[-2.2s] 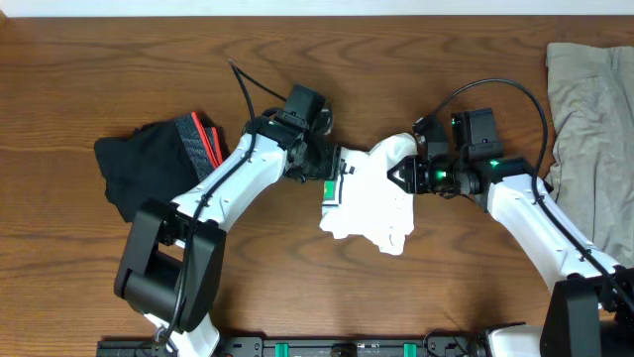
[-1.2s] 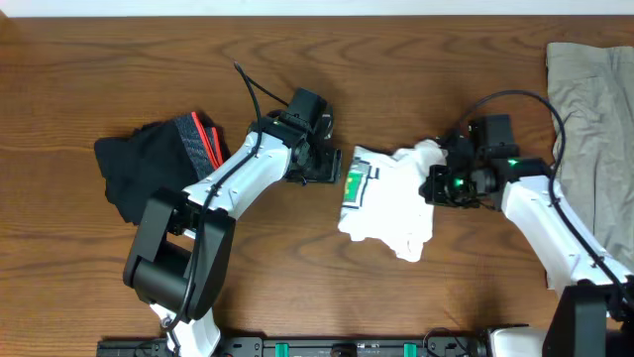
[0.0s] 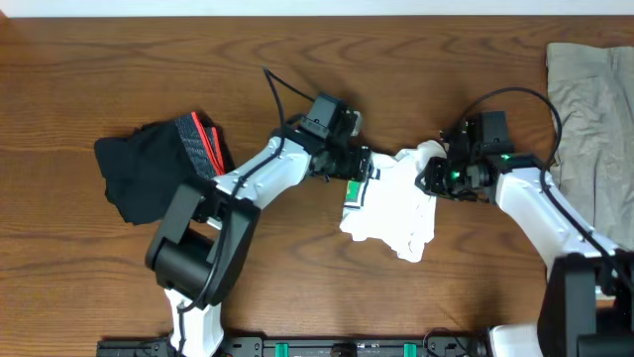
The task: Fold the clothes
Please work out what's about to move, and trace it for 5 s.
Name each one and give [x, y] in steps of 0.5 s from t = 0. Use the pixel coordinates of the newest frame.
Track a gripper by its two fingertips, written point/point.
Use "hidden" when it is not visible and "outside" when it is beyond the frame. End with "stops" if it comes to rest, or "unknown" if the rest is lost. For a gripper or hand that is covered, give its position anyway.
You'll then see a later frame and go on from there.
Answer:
white shirt with green print: [390, 199] [401, 200] [407, 200] [407, 200] [407, 200] [409, 201] [415, 204] [336, 164] [224, 147] [172, 153] [167, 159]
robot's left gripper: [343, 165]/[373, 170] [345, 169]/[370, 174] [337, 165]/[367, 170] [333, 156]/[367, 160] [350, 180]/[385, 187] [364, 187]/[400, 191] [400, 202]/[406, 203] [338, 162]/[340, 162] [190, 142]/[192, 141] [96, 174]/[127, 152] [156, 163]/[191, 156]
robot's right gripper: [418, 181]/[426, 183] [434, 157]/[434, 157] [448, 190]/[459, 196] [455, 201]/[466, 207] [445, 185]/[449, 186] [440, 206]/[440, 206] [442, 206]/[442, 206] [439, 181]/[439, 181] [439, 186]/[439, 186] stops

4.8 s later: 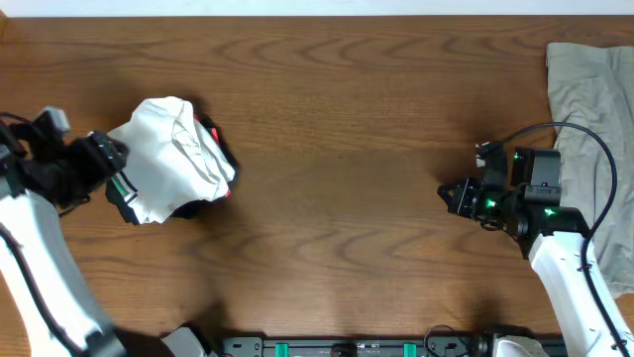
robot's left gripper: [103, 169]/[134, 148] [207, 174]/[253, 199] [154, 214]/[219, 233] [152, 216]/[217, 234] [152, 216]/[217, 234] [152, 216]/[217, 234] [152, 216]/[217, 234] [152, 216]/[217, 234] [152, 216]/[217, 234] [134, 190]/[204, 202] [168, 207]/[226, 213]
robot's right gripper: [439, 189]/[440, 190] [445, 155]/[451, 154] [439, 162]/[485, 139] [439, 162]/[482, 147] [451, 152]/[489, 154] [478, 205]/[528, 212] [464, 227]/[509, 238] [458, 233]/[502, 245] stops

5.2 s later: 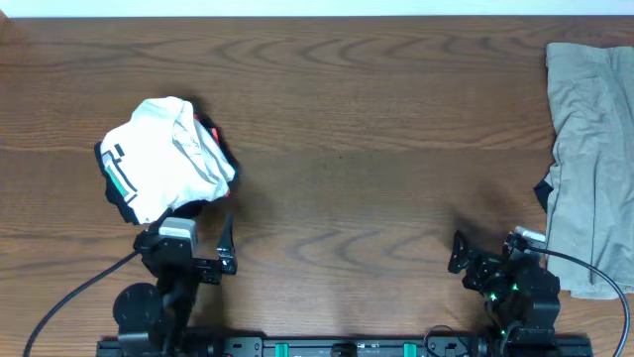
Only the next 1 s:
robot's left gripper: [175, 209]/[230, 216] [187, 212]/[238, 217] [188, 211]/[238, 215]

